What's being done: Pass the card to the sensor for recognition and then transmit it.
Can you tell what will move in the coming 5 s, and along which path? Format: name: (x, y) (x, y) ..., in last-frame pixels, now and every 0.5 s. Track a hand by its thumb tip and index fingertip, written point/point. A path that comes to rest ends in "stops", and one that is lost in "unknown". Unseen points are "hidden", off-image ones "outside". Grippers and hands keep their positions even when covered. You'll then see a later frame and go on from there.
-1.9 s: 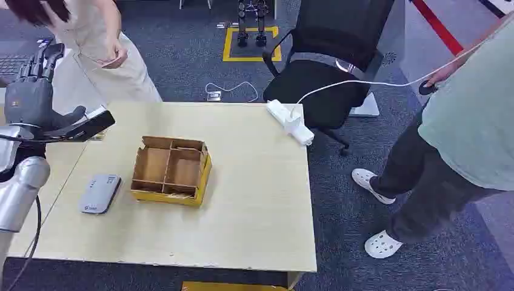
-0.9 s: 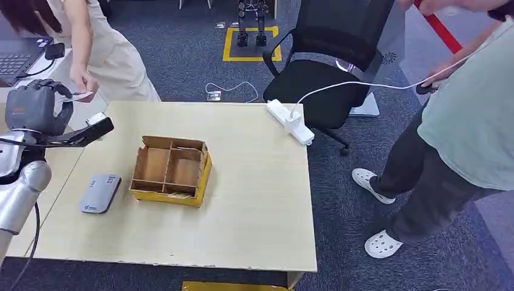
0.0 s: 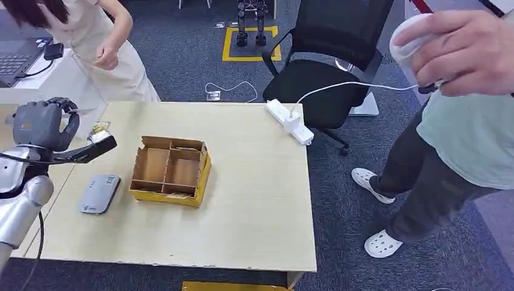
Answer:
white card: (82, 111) hidden hidden hidden hidden hidden hidden (96, 165) (79, 122) (70, 109) (57, 80)
white handheld controller: (421, 45) (440, 100) (421, 113) (402, 139) (383, 165) (378, 182) (373, 154) (369, 40) (356, 13) (356, 3) (358, 0)
grey five-fingered robot hand: (75, 114)/(76, 108) (62, 158)/(64, 151) (82, 183)/(84, 177) (91, 185)/(93, 178) (101, 186)/(101, 180) (104, 201)/(103, 195) (104, 203)/(103, 196) (97, 167)/(97, 162) (76, 127)/(76, 122) (69, 113)/(68, 108) (75, 118)/(68, 95)
woman's hand: (96, 61)/(98, 66) (106, 79)/(108, 83) (107, 84)/(110, 88) (106, 84)/(110, 88) (106, 84)/(109, 88) (106, 83)/(109, 87) (107, 84)/(110, 88) (113, 72)/(114, 76) (85, 72)/(99, 90) (78, 86)/(83, 100) (71, 75)/(68, 82)
man's hand with wristwatch: (418, 36)/(394, 43) (438, 87)/(418, 97) (419, 101)/(400, 110) (402, 128)/(383, 139) (385, 155)/(366, 167) (381, 172)/(363, 187) (374, 144)/(354, 157) (371, 27)/(348, 36) (360, 10)/(345, 29) (360, 4)/(348, 19) (361, 2)/(351, 13)

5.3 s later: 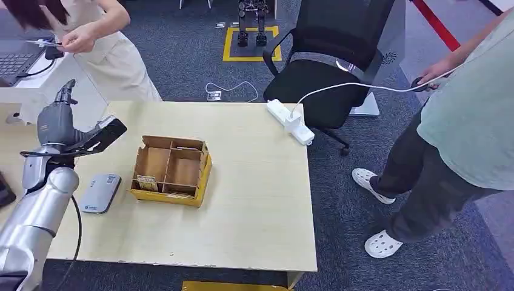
white card: (44, 43) (48, 50) (39, 52) stops
grey five-fingered robot hand: (88, 132)/(73, 81) (92, 157)/(105, 107) (98, 203)/(130, 161) (122, 208)/(151, 167) (146, 213)/(171, 174) (170, 218)/(192, 181) (170, 215)/(188, 176) (170, 213)/(184, 172) (170, 210)/(181, 171) (171, 205)/(178, 183) (166, 196)/(170, 188)
woman's hand: (63, 43)/(61, 49) (59, 41)/(62, 47) (49, 44)/(59, 47) (68, 58)/(76, 61) (88, 71)/(93, 75) (107, 84)/(110, 89) stops

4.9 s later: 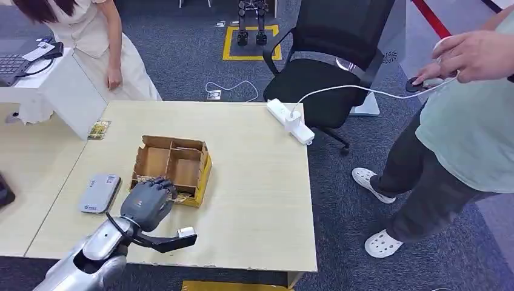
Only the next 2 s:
yellow printed card: (177, 198) (152, 173) (127, 147) (97, 109) (64, 76)
grey five-fingered robot hand: (171, 202)/(175, 194) (144, 171)/(150, 164) (116, 140)/(124, 135) (82, 101)/(89, 95) (48, 69)/(52, 61)
woman's hand: (107, 84)/(110, 89) (114, 79)/(117, 83) (121, 73)/(124, 77) (104, 58)/(106, 64) (71, 69)/(75, 80)

